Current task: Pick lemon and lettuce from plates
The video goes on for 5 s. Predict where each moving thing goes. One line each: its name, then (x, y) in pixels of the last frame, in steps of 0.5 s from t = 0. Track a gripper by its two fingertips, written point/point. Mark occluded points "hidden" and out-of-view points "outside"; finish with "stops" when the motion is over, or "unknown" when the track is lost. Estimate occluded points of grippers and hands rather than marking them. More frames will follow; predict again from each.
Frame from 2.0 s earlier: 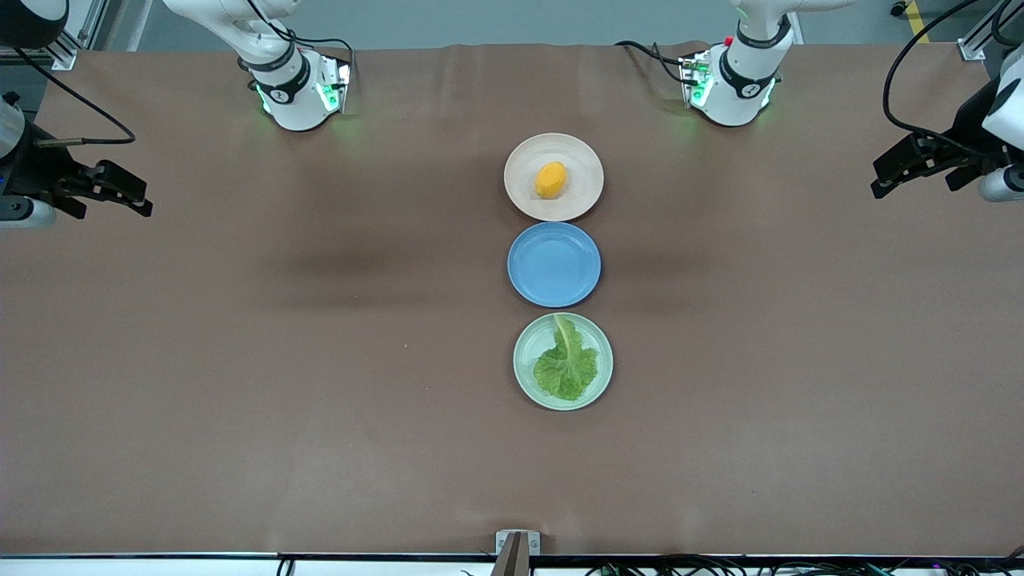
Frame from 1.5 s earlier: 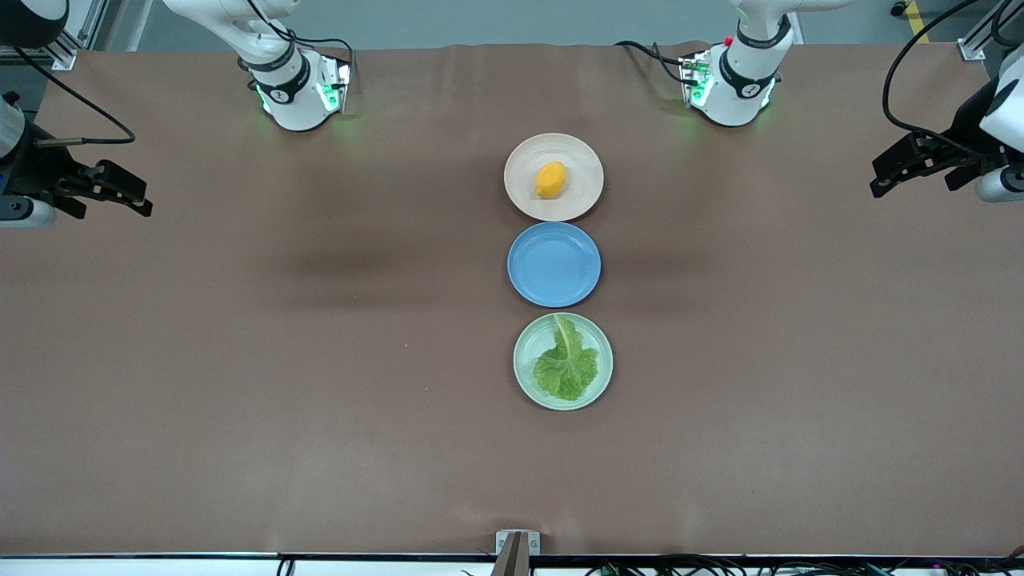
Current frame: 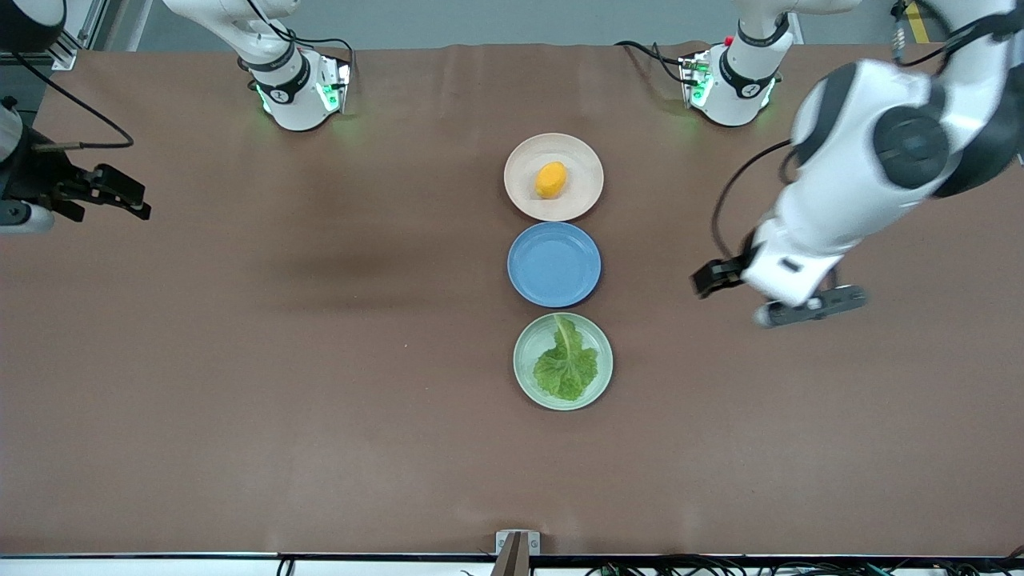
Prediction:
yellow lemon: (550, 179) (550, 179) (550, 179) (550, 179) (550, 179) (550, 179) (550, 180) (547, 184) (530, 192) (466, 215) (353, 261)
green lettuce leaf: (565, 362) (565, 362) (565, 362) (565, 362) (565, 362) (565, 363) (574, 370) (633, 388) (719, 396) (763, 389) (769, 380)
robot's left gripper: (706, 292)/(760, 280) (600, 327)/(645, 312) (555, 341)/(589, 329) (553, 339)/(578, 330) (559, 337)/(574, 332) (562, 333)/(567, 332) (560, 340)/(562, 339) (636, 352)/(638, 352) (712, 353)/(714, 352) (770, 354)/(772, 353) (761, 356)/(777, 348)
robot's right gripper: (84, 216)/(145, 214) (137, 251)/(190, 250) (254, 230)/(306, 240) (386, 198)/(431, 217) (479, 169)/(517, 189) (520, 169)/(556, 186) (531, 169)/(565, 185) (534, 174)/(562, 188) (527, 188)/(550, 200) (452, 214)/(479, 224) (339, 259)/(367, 263)

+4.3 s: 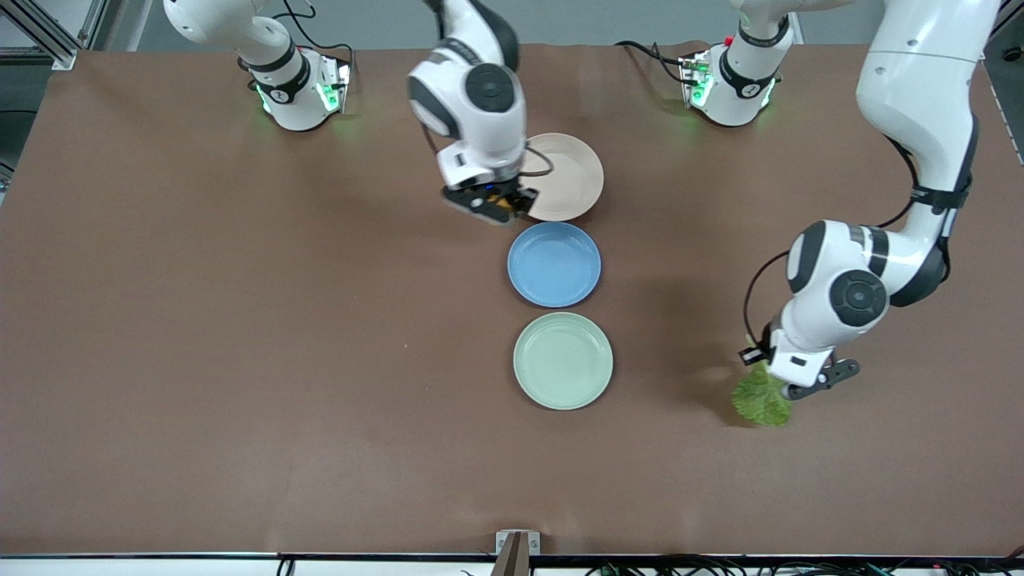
yellow lemon: (504, 200) (391, 246) (324, 275) (299, 290) (273, 305) stops
robot's left gripper: (757, 357)/(758, 356) (765, 353)/(772, 350) (765, 366)/(799, 350) (808, 362)/(862, 347) (853, 317)/(916, 307) (890, 237)/(962, 228) (884, 208)/(956, 202) (863, 200)/(933, 197) stops
robot's right gripper: (490, 203)/(515, 213) (369, 244)/(397, 251) (281, 284)/(310, 285) (256, 301)/(283, 299) (257, 308)/(282, 305) (256, 311)/(283, 308) (238, 313)/(279, 307) (169, 296)/(218, 293) (94, 273)/(154, 272) (83, 254)/(144, 253) (68, 227)/(130, 228)

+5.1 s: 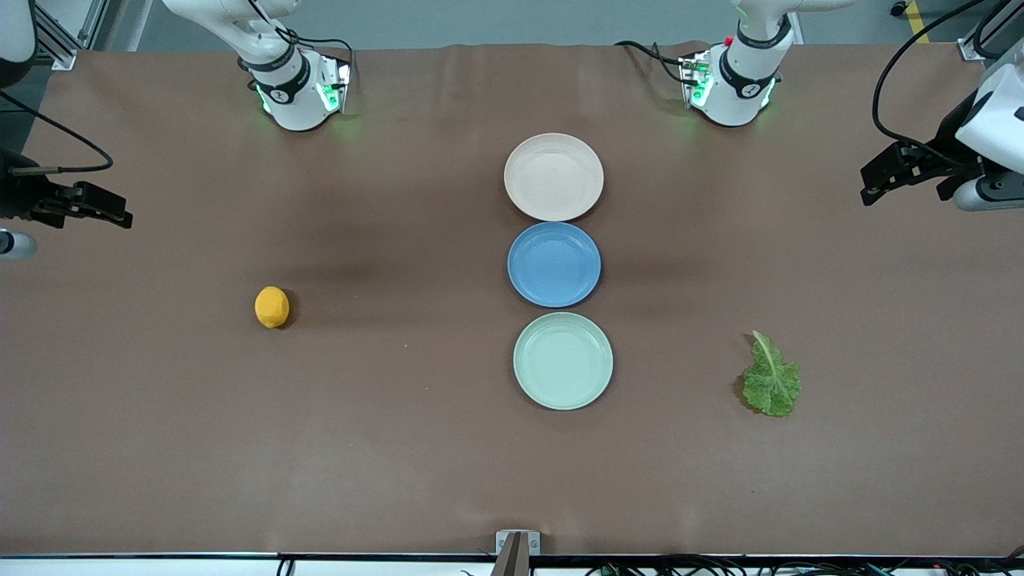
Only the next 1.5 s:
robot's right gripper: (66, 222)/(128, 222) (63, 212)/(125, 212) (57, 212)/(120, 212) (49, 206)/(113, 206)

